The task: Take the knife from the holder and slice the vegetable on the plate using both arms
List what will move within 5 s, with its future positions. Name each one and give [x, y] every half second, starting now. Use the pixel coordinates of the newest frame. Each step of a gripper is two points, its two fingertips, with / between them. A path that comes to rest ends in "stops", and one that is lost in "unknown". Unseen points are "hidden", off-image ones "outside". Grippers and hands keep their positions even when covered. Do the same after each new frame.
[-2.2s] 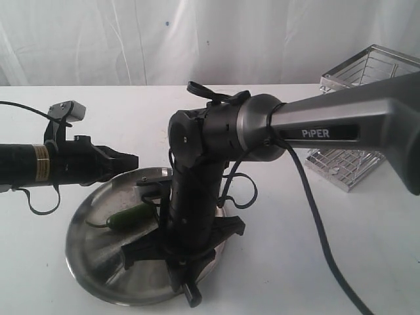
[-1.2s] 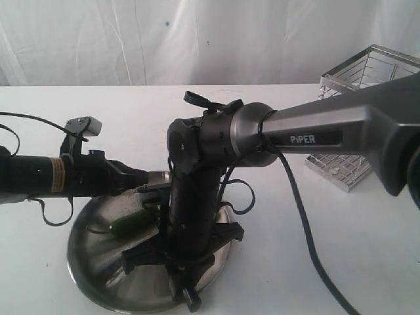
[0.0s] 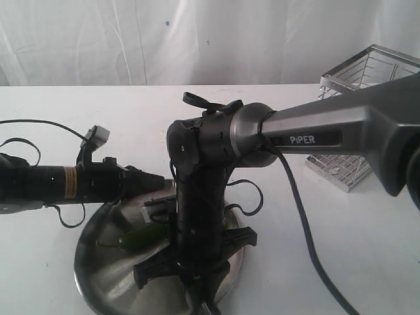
black-handled knife: [192, 274] [189, 273] [185, 273] [184, 272] [183, 273] [187, 275] [188, 276] [185, 275] [184, 278] [192, 282] [203, 281]
round steel plate: [159, 252] [161, 253] [162, 255] [163, 255] [163, 255] [163, 255] [163, 255] [163, 255] [163, 255] [166, 256] [172, 258]
green chili pepper: [146, 236] [146, 235] [146, 235] [146, 235] [145, 237] [146, 240] [145, 240] [145, 240] [145, 241] [149, 243] [158, 245]
robot's left gripper: [168, 183]/[169, 183] [175, 211]/[177, 210] [165, 164]/[166, 163] [161, 185]/[162, 185] [166, 200]/[167, 199] [159, 206]/[160, 205] [157, 204]/[158, 203] [171, 193]/[172, 193] [161, 205]/[163, 204] [161, 203]/[163, 202] [153, 167]/[154, 166]
robot's right gripper: [192, 313]/[204, 308] [185, 310]/[198, 306] [179, 302]/[191, 298] [179, 301]/[191, 297] [177, 301]/[189, 298] [184, 311]/[196, 307] outside/[199, 312] [182, 311]/[195, 307] [179, 309]/[192, 305] outside outside/[218, 314]

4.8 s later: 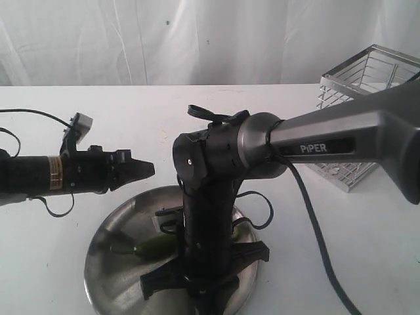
black-handled knife: [202, 282] [205, 280] [208, 277] [207, 276] [206, 275] [204, 273] [208, 272] [213, 270] [209, 268] [205, 269] [205, 269]
robot's left gripper: [157, 171]/[158, 170] [155, 173]/[156, 172] [161, 181]/[162, 180] [161, 180]/[162, 179] [161, 180]/[162, 179] [162, 178]/[163, 178] [162, 178]/[163, 177] [163, 177]/[164, 176] [163, 177]/[164, 176] [147, 127]/[148, 126] outside
robot's right gripper: outside outside outside [220, 304]/[232, 298] [206, 298]/[218, 293] [205, 303]/[217, 298] [217, 299]/[229, 294] [217, 307]/[229, 301] [208, 307]/[228, 298] [253, 214]/[273, 201] outside

